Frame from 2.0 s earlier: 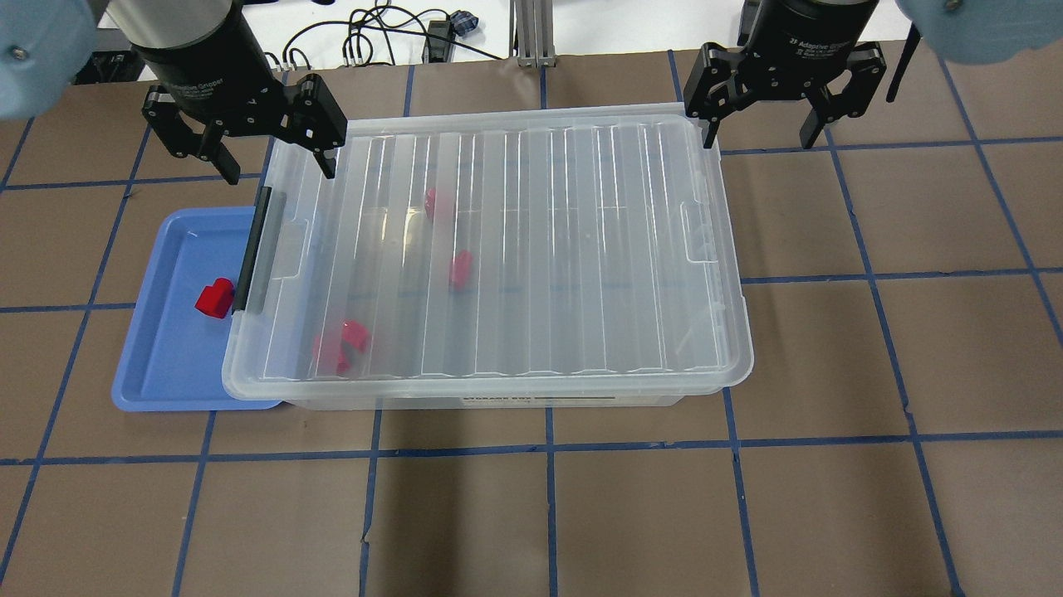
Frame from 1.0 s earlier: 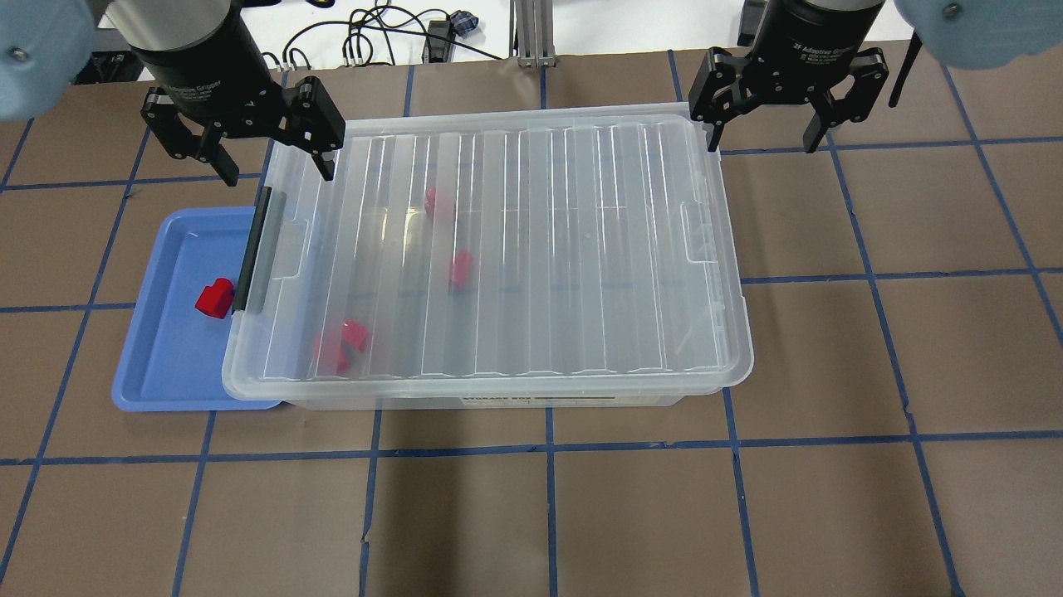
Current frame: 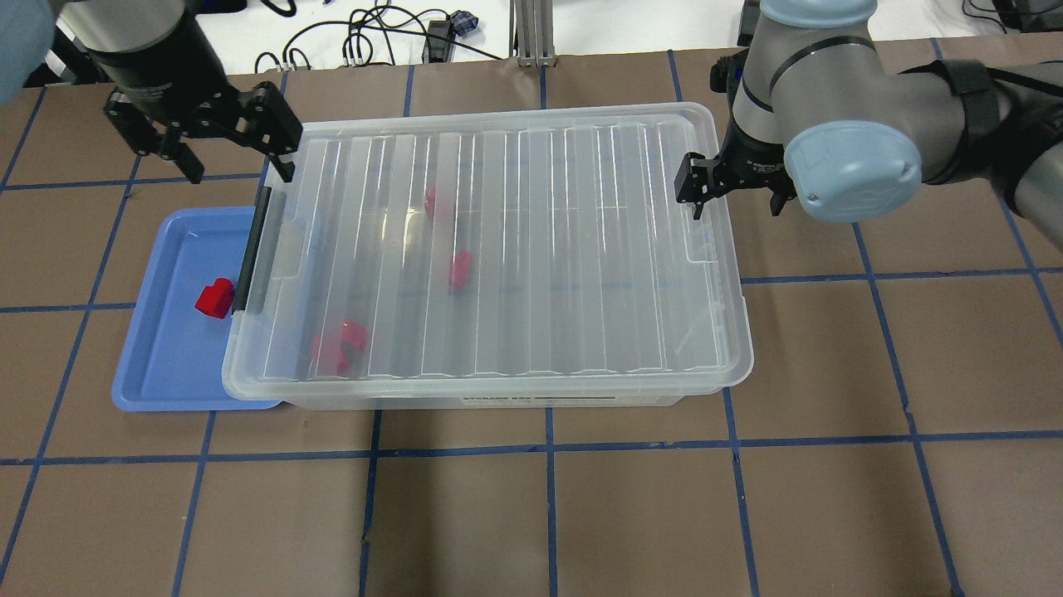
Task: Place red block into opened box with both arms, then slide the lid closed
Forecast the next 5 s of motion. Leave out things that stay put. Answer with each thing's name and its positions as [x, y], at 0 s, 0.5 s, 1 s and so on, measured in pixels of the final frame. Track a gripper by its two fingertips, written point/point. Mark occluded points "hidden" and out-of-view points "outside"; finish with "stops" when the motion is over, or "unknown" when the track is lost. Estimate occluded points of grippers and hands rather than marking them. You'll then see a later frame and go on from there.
red block: [214, 298] [214, 298] [214, 298] [214, 298] [214, 297] [212, 294] [211, 290] [218, 229] [245, 190] [305, 212] [342, 242]
clear ribbed plastic lid: [490, 249] [500, 247] [522, 246] [572, 243] [603, 242] [626, 240] [649, 239] [657, 239] stops
robot's left gripper: [187, 178]/[270, 177] [118, 206]/[187, 209] [118, 238]/[177, 245] [143, 265]/[198, 272] [171, 286]/[222, 294] [192, 304]/[235, 311] [200, 301]/[218, 304] [151, 239]/[172, 241] [239, 198]/[264, 197] [314, 227]/[338, 225] [335, 251]/[357, 249]
robot's right gripper: [701, 215]/[772, 212] [719, 221]/[791, 214] [751, 216]/[825, 207] [791, 210]/[868, 205] [819, 208]/[897, 205] [844, 207]/[924, 201] [869, 208]/[952, 198] [881, 205]/[965, 193] [887, 204]/[971, 189] [827, 145]/[914, 132] [730, 140]/[817, 145]

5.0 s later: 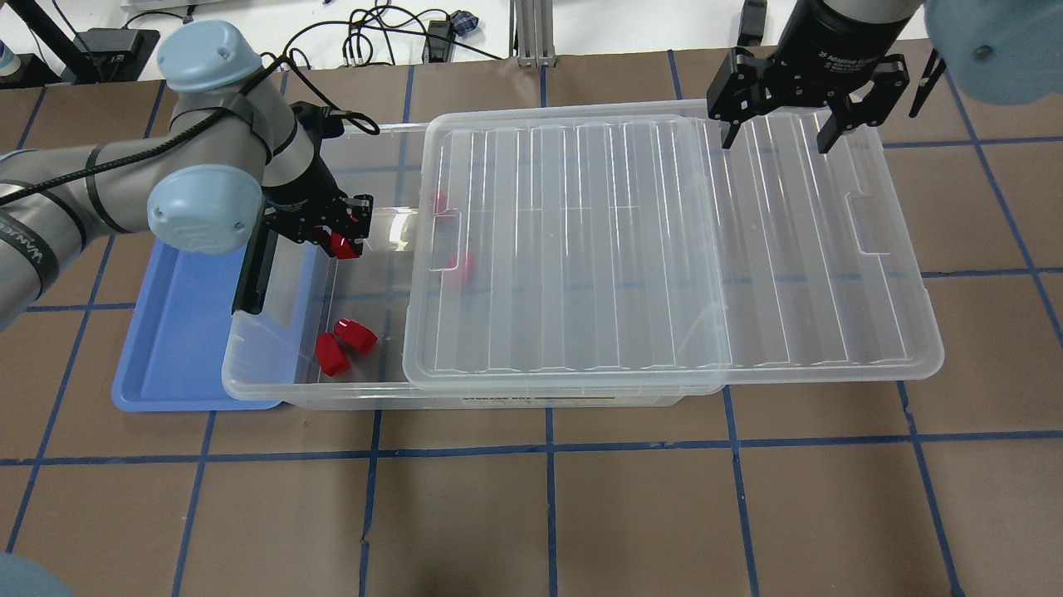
red block: [342, 242] [357, 267] [369, 289] stops
clear ribbed plastic lid: [663, 239] [663, 239] [663, 239] [663, 239] [663, 239] [663, 239] [663, 239] [663, 239] [627, 241] [572, 244] [533, 246]
robot's left gripper: [335, 251]/[357, 249] [348, 275]/[370, 273] [338, 268]/[375, 266] [299, 219]/[364, 214] [250, 188]/[328, 187] [244, 184]/[327, 184] [237, 180]/[323, 180] [232, 177]/[319, 178] [231, 177]/[318, 179] [233, 197]/[321, 199] [234, 211]/[321, 213]
robot's right gripper: [730, 140]/[817, 145] [730, 152]/[819, 159] [742, 159]/[833, 165] [752, 155]/[844, 159] [893, 146]/[987, 144] [972, 181]/[1060, 175] [947, 237]/[1026, 232] [926, 253]/[1002, 249] [882, 250]/[955, 246] [814, 240]/[886, 236] [768, 241]/[839, 234]

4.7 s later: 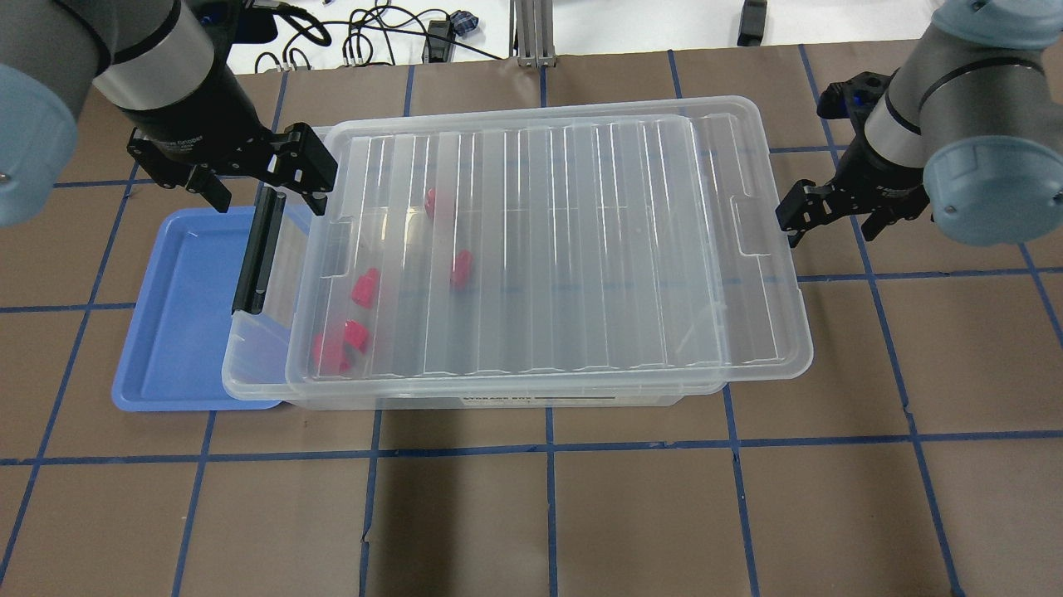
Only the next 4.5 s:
clear ribbed plastic lid: [546, 245] [522, 246] [498, 247] stops
robot's right gripper: [792, 239]/[863, 234] [757, 243]/[826, 235] [749, 237]/[818, 226] [747, 180]/[827, 169] [740, 158]/[832, 149] [738, 160]/[829, 152] [731, 137]/[823, 135] stops

